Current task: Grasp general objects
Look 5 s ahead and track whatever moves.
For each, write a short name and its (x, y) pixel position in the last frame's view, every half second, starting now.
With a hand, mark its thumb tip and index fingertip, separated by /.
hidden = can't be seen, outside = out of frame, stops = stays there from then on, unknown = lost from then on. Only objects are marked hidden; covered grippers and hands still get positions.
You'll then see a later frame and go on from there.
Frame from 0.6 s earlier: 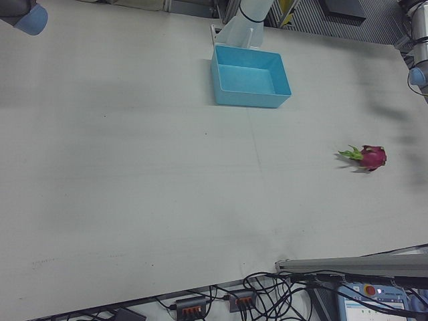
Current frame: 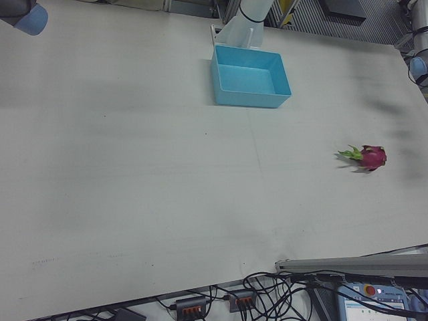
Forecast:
white five-fingered robot hand: outside outside outside outside outside (400, 123)/(398, 149) (387, 131)/(381, 162) (377, 137)/(368, 170) (374, 139)/(362, 170) (371, 141)/(362, 165) (370, 142)/(364, 159)

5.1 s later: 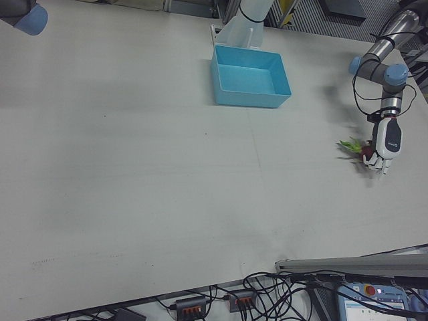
pink dragon fruit: (366, 151) (366, 148) (366, 146) (344, 119) (318, 89) (292, 60) (274, 51) (263, 60) (252, 69) (248, 72) (248, 72)
white five-fingered robot hand: (369, 142)/(364, 157) (369, 140)/(365, 151) (369, 137)/(366, 144) (349, 112)/(342, 119) (325, 84)/(314, 90) (298, 56)/(286, 57) (287, 51)/(275, 52) (290, 67)/(279, 72) (293, 83)/(282, 92) outside outside

